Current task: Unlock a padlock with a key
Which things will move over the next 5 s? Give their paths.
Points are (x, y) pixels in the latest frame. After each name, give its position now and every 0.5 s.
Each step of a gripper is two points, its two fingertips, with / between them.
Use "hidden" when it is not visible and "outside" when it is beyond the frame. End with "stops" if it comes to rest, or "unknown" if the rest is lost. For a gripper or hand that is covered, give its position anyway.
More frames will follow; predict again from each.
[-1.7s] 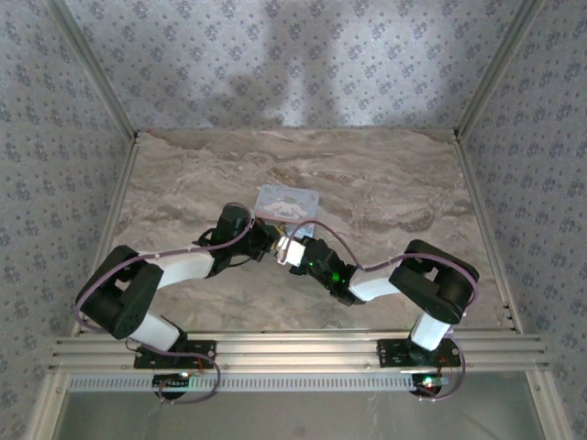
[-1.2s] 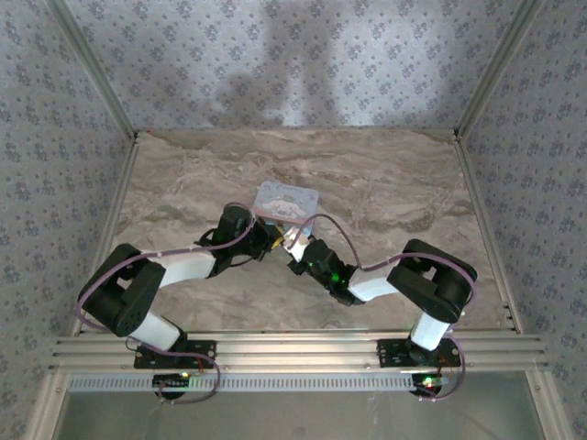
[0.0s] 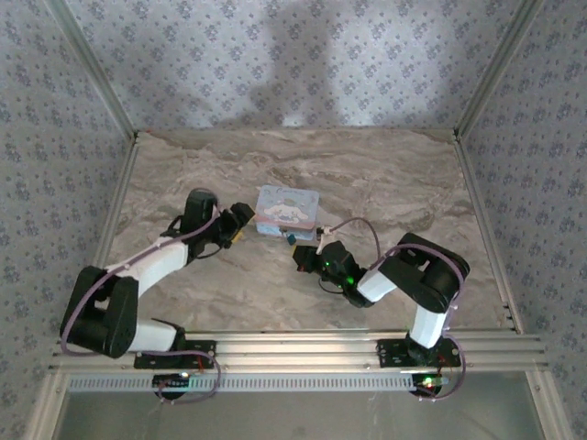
small blue padlock: (291, 238) (291, 239) (291, 241) (287, 248) stops
small silver key: (293, 246) (294, 247) (294, 250) (285, 255) (283, 254) stops
robot's left gripper: (240, 229)/(253, 212) (250, 204)/(266, 191) (256, 211)/(272, 200) (256, 215)/(271, 204) (254, 226)/(268, 216) (254, 232)/(268, 221) stops
robot's right gripper: (294, 246)/(294, 246) (294, 248)/(294, 248) (295, 248)/(296, 249) (301, 238)/(315, 240) (300, 224)/(313, 225) (295, 239)/(309, 237) (281, 242)/(293, 239) (279, 241)/(288, 239) (281, 240)/(287, 239) (284, 242)/(287, 241) (287, 241)/(287, 241)

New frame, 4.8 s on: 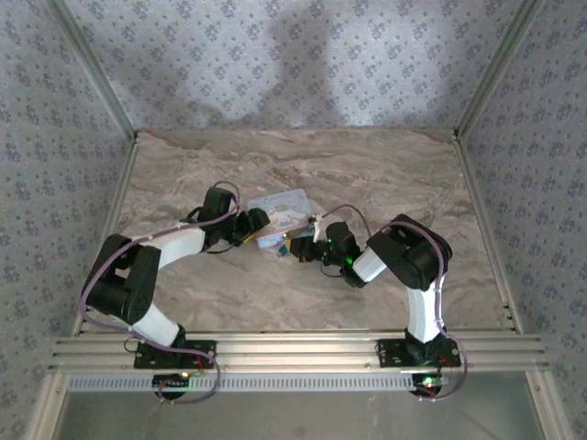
small blue padlock: (283, 249) (285, 249) (289, 244) (296, 242) (306, 241) (324, 256) (337, 279) (332, 291) (328, 291) stops
small silver key: (280, 256) (281, 254) (285, 249) (292, 247) (304, 245) (323, 262) (336, 287) (331, 300) stops
robot's left gripper: (254, 232)/(268, 221) (253, 232)/(267, 222) (252, 233)/(266, 222) (247, 238)/(263, 225) (215, 222)/(240, 210) (187, 221)/(215, 209) (184, 221)/(212, 208) (185, 224)/(214, 211) (189, 225)/(216, 212) (189, 224)/(216, 211) (151, 203)/(185, 191)
robot's right gripper: (286, 241)/(286, 241) (290, 240)/(290, 240) (293, 236)/(293, 236) (301, 236)/(302, 236) (310, 232)/(310, 232) (327, 244)/(328, 244) (338, 272)/(339, 272) (333, 283)/(334, 283) (327, 283)/(327, 283) (331, 269)/(338, 269) (376, 221)/(400, 222)

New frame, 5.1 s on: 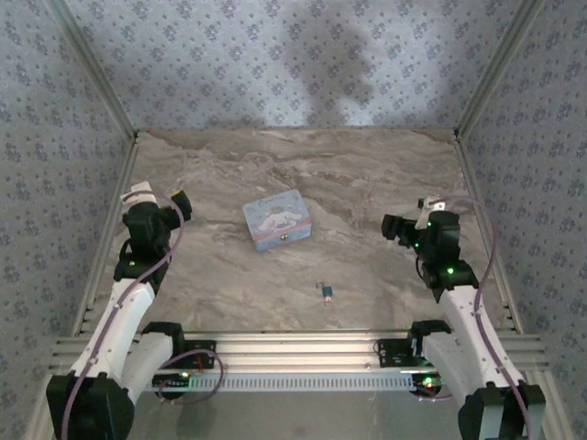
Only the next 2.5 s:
robot's left gripper: (140, 207)/(173, 193) (144, 218)/(176, 206) (159, 214)/(191, 209) (165, 212)/(196, 210) (166, 211)/(197, 208) unknown
robot's right gripper: (390, 216)/(421, 220) (405, 220)/(437, 226) (394, 216)/(424, 218) (391, 205)/(422, 206) (391, 205)/(422, 206) unknown

